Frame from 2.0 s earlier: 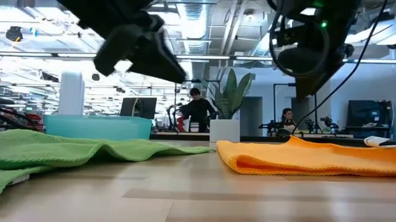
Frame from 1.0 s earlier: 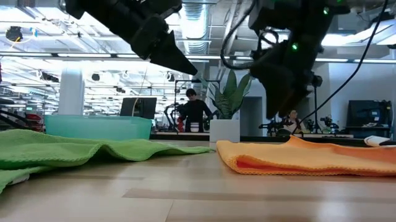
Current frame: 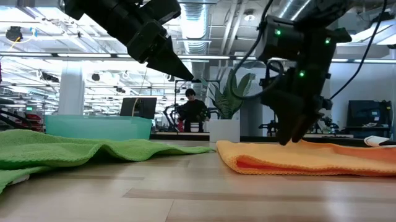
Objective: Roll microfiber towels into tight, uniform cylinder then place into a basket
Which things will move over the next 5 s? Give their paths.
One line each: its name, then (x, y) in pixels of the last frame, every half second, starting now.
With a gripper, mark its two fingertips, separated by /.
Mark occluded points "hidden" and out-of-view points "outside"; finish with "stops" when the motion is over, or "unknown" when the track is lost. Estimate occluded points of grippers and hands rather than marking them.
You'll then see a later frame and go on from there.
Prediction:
orange microfiber towel: (314, 158) (314, 158) (314, 158) (318, 156) (321, 154) stops
robot's left gripper: (194, 79)/(194, 79) (194, 79)/(194, 80) (192, 83)/(192, 83) (190, 85)/(190, 85) (190, 85)/(188, 84) (192, 86)/(190, 85) (207, 77)/(205, 76) (225, 84)/(224, 84) (223, 83)/(214, 85) (227, 63)/(215, 66) (269, 114)/(261, 129)
robot's right gripper: (282, 144)/(295, 141) (284, 145)/(298, 142) (286, 146)/(301, 144) (285, 145)/(301, 142) (287, 141)/(303, 137) (288, 120)/(302, 116) (299, 97)/(311, 99) (301, 85)/(307, 86) (310, 69)/(307, 74) (388, 86)/(360, 93) outside

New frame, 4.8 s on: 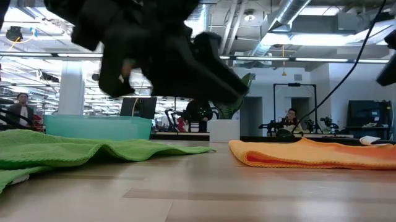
orange microfiber towel: (322, 154) (322, 154) (322, 154) (322, 154) (320, 154) (317, 147) (311, 116) (306, 97) (304, 125) (301, 136) (303, 135)
robot's left gripper: (254, 93)/(246, 103) (276, 145)/(269, 164) (264, 155)/(258, 173) (259, 165)/(258, 170) (262, 166)/(262, 167) (249, 154)/(249, 155) (230, 91)/(229, 91) (228, 46)/(229, 46) (241, 98)/(241, 98) (243, 104)/(243, 104) (242, 104)/(243, 104)
robot's right gripper: outside/(386, 84) outside/(384, 105) outside/(394, 159) outside/(381, 165) outside/(385, 169) outside outside (364, 72)/(364, 72) (354, 122)/(354, 122) (350, 131)/(350, 131) (346, 121)/(347, 121)

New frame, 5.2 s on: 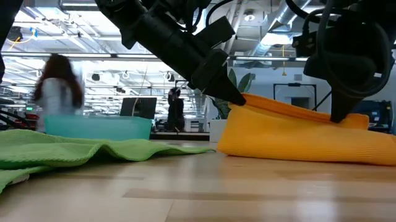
orange microfiber towel: (306, 134) (319, 141) (320, 142) (321, 142) (322, 142) (322, 144) (322, 145) (323, 146) (327, 145) (319, 131) (304, 114)
robot's left gripper: (242, 104)/(242, 104) (236, 110)/(238, 111) (254, 98)/(252, 99) (272, 120)/(273, 123) (261, 138)/(261, 139) (255, 145)/(255, 147) (252, 123)/(251, 125) (249, 127)/(248, 129) (251, 123)/(250, 125) (242, 58)/(241, 58) (227, 34)/(226, 33)
robot's right gripper: (344, 122)/(345, 121) (340, 122)/(340, 122) (334, 124)/(336, 123) (332, 125)/(333, 124) (332, 127)/(335, 125) (334, 123)/(342, 113) (317, 119)/(324, 114) (337, 146)/(342, 142) (343, 140)/(345, 138) (323, 101)/(325, 100) (294, 54)/(296, 55)

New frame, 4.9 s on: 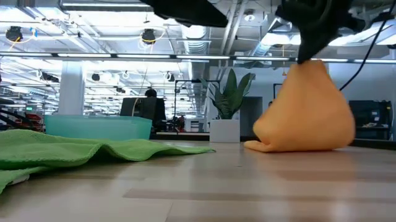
orange microfiber towel: (304, 115) (300, 110) (297, 106) (297, 106) (304, 111) (321, 123) (328, 129) stops
robot's left gripper: (230, 27)/(229, 26) (230, 40)/(229, 38) (232, 86)/(231, 85) (247, 103)/(247, 103) (254, 109)/(256, 109) (246, 123)/(246, 124) (257, 112)/(259, 111) (264, 133)/(269, 132) (263, 129)/(271, 124) (262, 137)/(272, 131) (268, 142)/(276, 137)
robot's right gripper: (298, 61)/(301, 61) (290, 40)/(292, 41) (288, 42)/(290, 43) (287, 42)/(290, 43) (292, 47)/(295, 48) (322, 78)/(325, 78) (315, 96)/(317, 95) (321, 90)/(323, 89) stops

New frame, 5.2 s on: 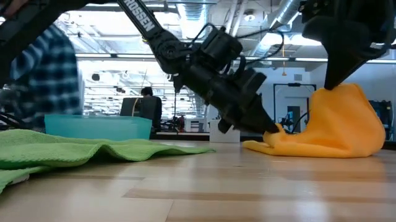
orange microfiber towel: (330, 128) (329, 126) (333, 131) (333, 139) (320, 152) (314, 157) (310, 159) stops
robot's left gripper: (276, 131)/(279, 130) (288, 113)/(288, 113) (313, 97)/(313, 97) (292, 115)/(292, 115) (252, 144)/(252, 144) (244, 148)/(244, 148) (239, 150)/(239, 150) (237, 153)/(237, 153) (241, 151)/(240, 151) (246, 149)/(246, 149) (243, 150)/(243, 150)
robot's right gripper: (329, 88)/(331, 87) (355, 77)/(356, 77) outside outside outside (325, 80)/(325, 80) (272, 101)/(267, 97) (287, 114)/(280, 110) (323, 74)/(317, 76) (275, 95)/(271, 98) (255, 127)/(253, 126)

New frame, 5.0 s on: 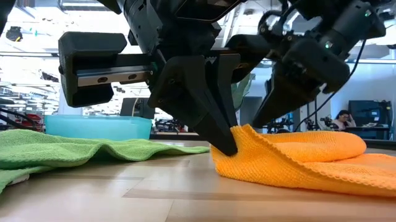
orange microfiber towel: (311, 161) (309, 162) (311, 158) (321, 146) (333, 154) (346, 175) (354, 179) (355, 179) (357, 180) (359, 181) (360, 181)
robot's left gripper: (243, 150)/(243, 150) (240, 152)/(240, 152) (239, 152)/(239, 152) (235, 132)/(235, 132) (236, 131)/(225, 138) (223, 87)/(203, 87) (298, 69)/(292, 72) (312, 134)/(314, 143) (300, 145)/(302, 150) (289, 153)/(291, 158) (291, 153)/(293, 159)
robot's right gripper: (255, 127)/(253, 126) (259, 152)/(256, 150) (274, 129)/(273, 130) (362, 99)/(361, 99) outside outside outside outside outside outside outside

